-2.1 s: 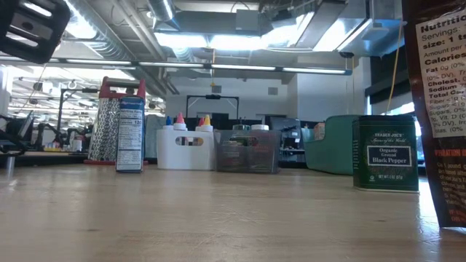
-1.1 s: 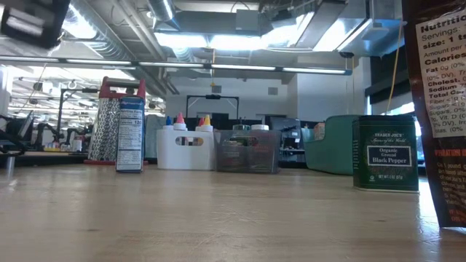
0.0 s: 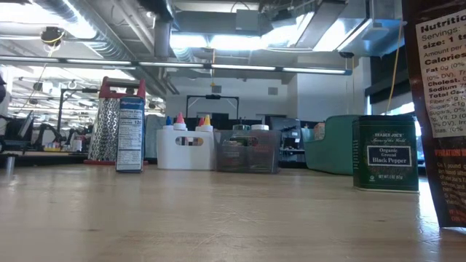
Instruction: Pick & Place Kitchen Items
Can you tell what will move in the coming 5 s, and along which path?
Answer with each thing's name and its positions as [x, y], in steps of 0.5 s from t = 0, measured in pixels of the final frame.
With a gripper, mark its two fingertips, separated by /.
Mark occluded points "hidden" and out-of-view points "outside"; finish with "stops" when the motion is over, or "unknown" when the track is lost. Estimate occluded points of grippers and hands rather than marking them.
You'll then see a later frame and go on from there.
green-capped squeeze bottle: [162, 36] [168, 91] [168, 112] [171, 120] [171, 121] [172, 122] [172, 122] [172, 123] [169, 128] [164, 134] [160, 140]
robot's left gripper: [173, 21]/[171, 19] [173, 80]/[175, 79] [174, 95]/[177, 94] [177, 110]/[180, 110] [175, 114]/[178, 113] [173, 116]/[177, 116] [174, 116]/[177, 116] [174, 118]/[178, 118] [175, 118]/[179, 118] [171, 121]/[175, 121] [170, 128]/[175, 128]

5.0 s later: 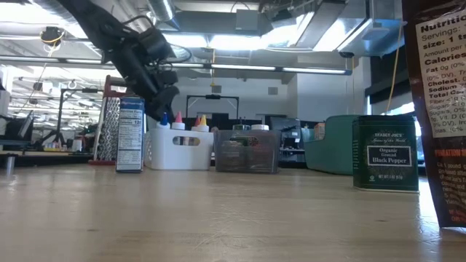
robot's left gripper: [170, 128]/[175, 128] [173, 132]/[178, 132] [175, 125]/[179, 125] [167, 77]/[170, 74] [133, 28]/[131, 20] [125, 44]/[123, 36] [124, 57]/[122, 49] stops
robot's right gripper: outside outside outside outside outside outside [176, 41]/[186, 51] [165, 76]/[173, 75] [164, 114]/[169, 103] [164, 115]/[167, 103] [164, 120]/[166, 108]

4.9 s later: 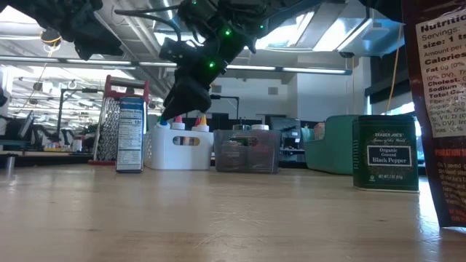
blue-capped squeeze bottle: [162, 140] [162, 140] [162, 140] [162, 140] [162, 140] [162, 140] [163, 133] [164, 127] [165, 123] [166, 129] [166, 135]
robot's right gripper: [163, 118]/[166, 106] [164, 128]/[165, 115] [164, 126]/[165, 115] [160, 123]/[161, 114] [162, 122]/[162, 117] [162, 119]/[162, 118] [162, 107]/[163, 106] [162, 93]/[163, 93] [165, 96]/[166, 96] [165, 101]/[166, 102] [165, 108]/[166, 108]

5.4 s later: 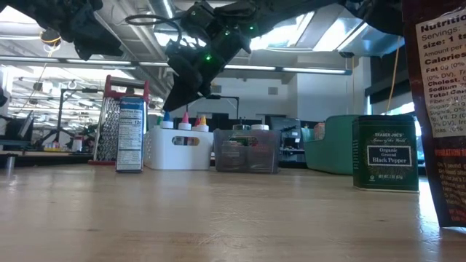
robot's left gripper: [124, 57]/[122, 50] [124, 57]/[122, 50] [124, 57]/[122, 50] [124, 51]/[115, 40] [124, 44]/[113, 30] [124, 44]/[114, 28] [132, 41]/[117, 19] [158, 16]/outside [183, 56]/[177, 55] [183, 109]/[168, 111] [191, 116]/[177, 118]
robot's right gripper: [165, 109]/[168, 110] [163, 95]/[172, 94] [161, 82]/[169, 76] [178, 76]/[187, 66] [194, 81]/[199, 69] outside outside outside [277, 17]/[283, 10] [276, 19]/[282, 11] [279, 30]/[285, 21]

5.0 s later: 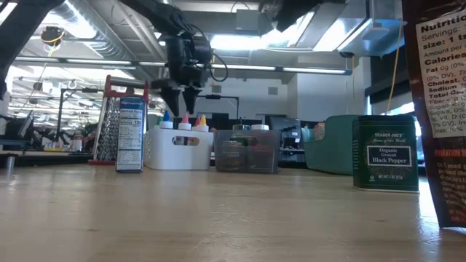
robot's left gripper: [191, 116]/[177, 118] [192, 115]/[179, 118] [194, 125]/[178, 127] [190, 130]/[173, 133] [192, 131]/[175, 134] [193, 133]/[175, 136] [195, 136]/[177, 140] [194, 137]/[179, 140] [192, 137]/[181, 140] [187, 142]/[180, 144] [187, 143]/[183, 144]
robot's right gripper: [279, 30]/[285, 21] [290, 37]/[295, 27] [292, 34]/[298, 24] [297, 44]/[302, 33] [300, 45]/[305, 34] [299, 44]/[304, 34] [302, 49]/[306, 38] stops

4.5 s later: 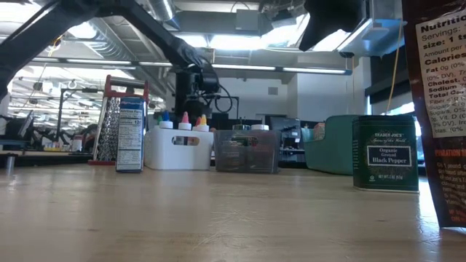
robot's left gripper: [187, 142]/[180, 144] [187, 143]/[183, 144] [188, 140]/[184, 141] [192, 133]/[187, 136] [185, 129]/[177, 132] [195, 118]/[185, 120] [195, 119]/[183, 120] [196, 122]/[184, 122] [195, 127]/[184, 127] stops

